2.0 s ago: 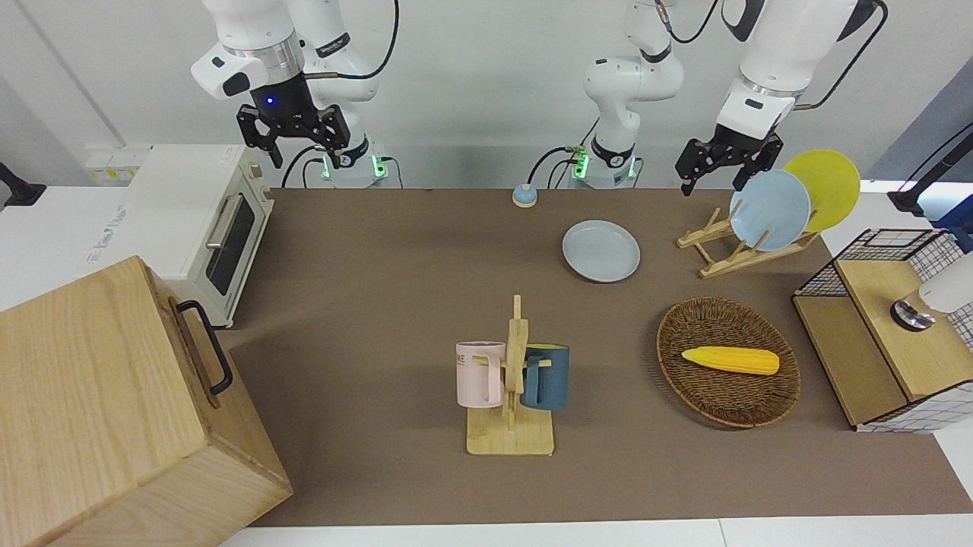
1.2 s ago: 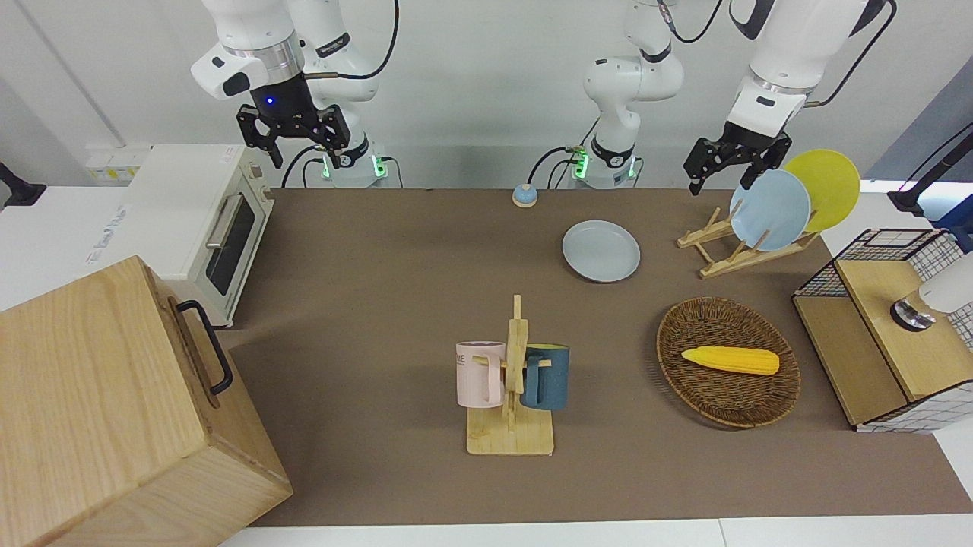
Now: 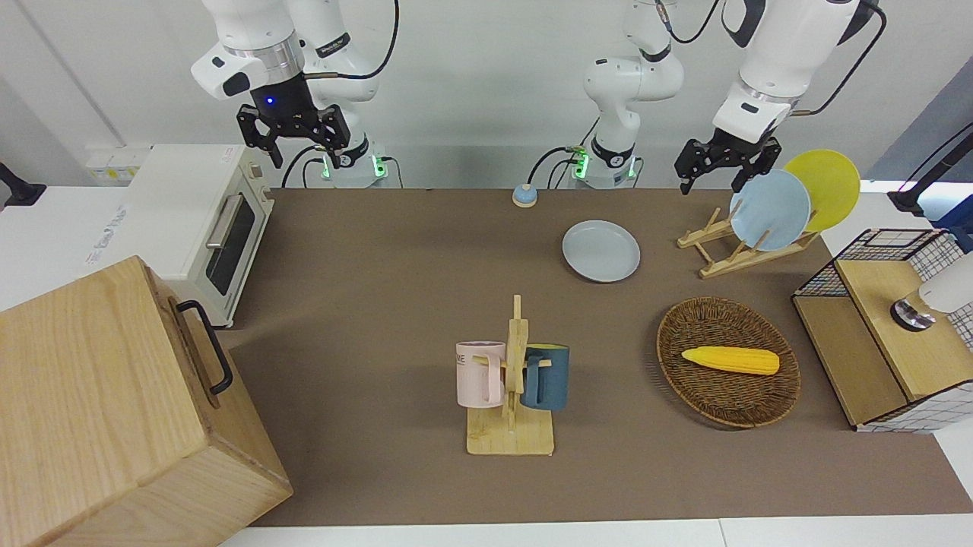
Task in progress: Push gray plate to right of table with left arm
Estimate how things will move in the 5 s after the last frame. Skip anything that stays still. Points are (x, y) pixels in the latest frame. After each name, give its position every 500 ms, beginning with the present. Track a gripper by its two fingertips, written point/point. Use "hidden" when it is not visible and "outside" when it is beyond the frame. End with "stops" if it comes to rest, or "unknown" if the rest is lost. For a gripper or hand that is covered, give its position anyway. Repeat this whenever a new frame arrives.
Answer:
robot's left gripper: (686, 190)/(733, 188) (677, 208)/(721, 207) (664, 222)/(704, 222) (657, 231)/(694, 231) (649, 240)/(677, 239) (634, 242)/(659, 241) (631, 242)/(655, 241) (633, 244)/(645, 243) (635, 244)/(640, 244) (636, 244)/(637, 244) (631, 244)/(632, 244)

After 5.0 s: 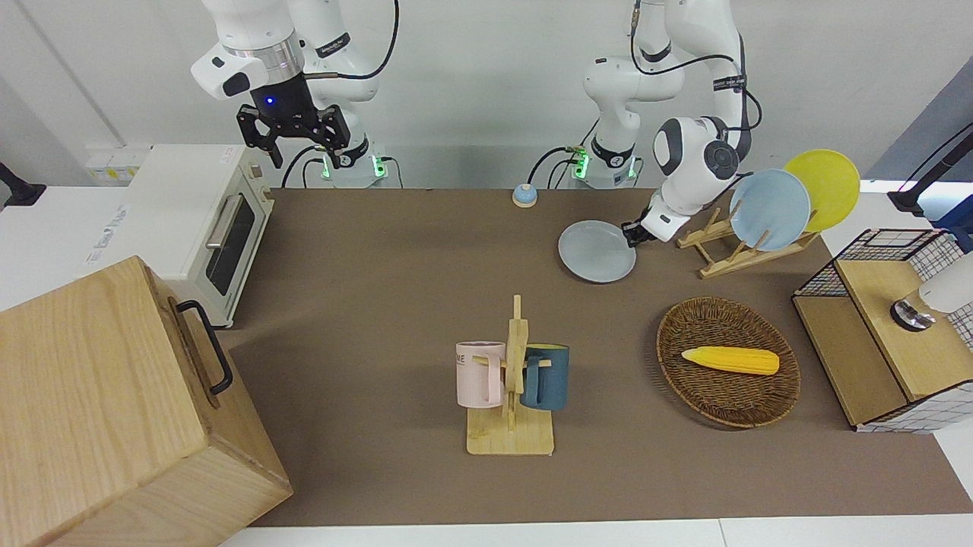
gray plate: (596, 251) (565, 249) (525, 244) (484, 238) (457, 236) (440, 241) (432, 244) stops
robot's left gripper: (631, 244)/(632, 244) (598, 241)/(599, 241) (553, 235)/(554, 235) (512, 224)/(513, 224) (491, 224)/(492, 224) (472, 229)/(473, 229) (466, 233)/(467, 233) (460, 239)/(478, 237) (475, 242)/(506, 237) (562, 244)/(597, 241) (610, 234)/(649, 231)

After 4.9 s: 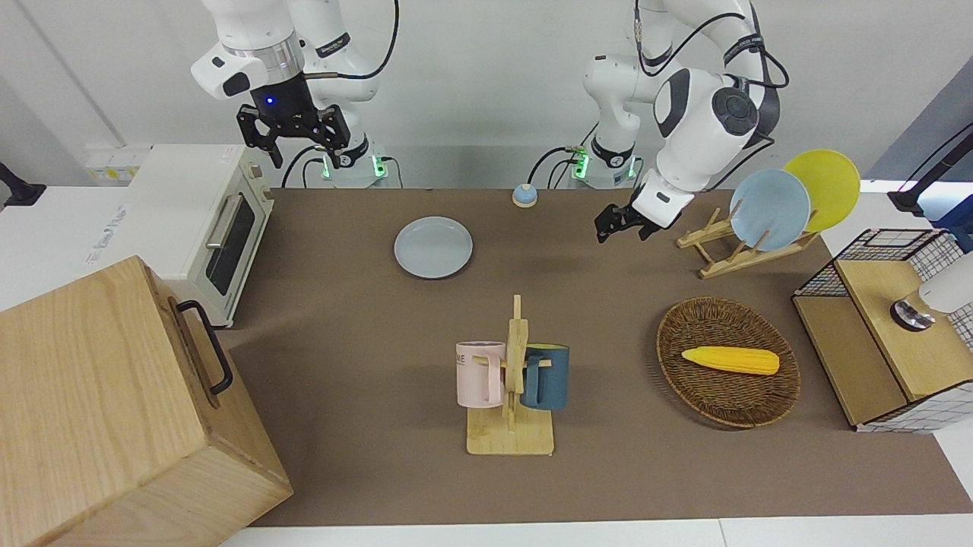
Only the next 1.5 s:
robot's left gripper: (601, 239)/(639, 237) (631, 208)/(674, 205) (668, 198)/(714, 197) (677, 194)/(724, 193)

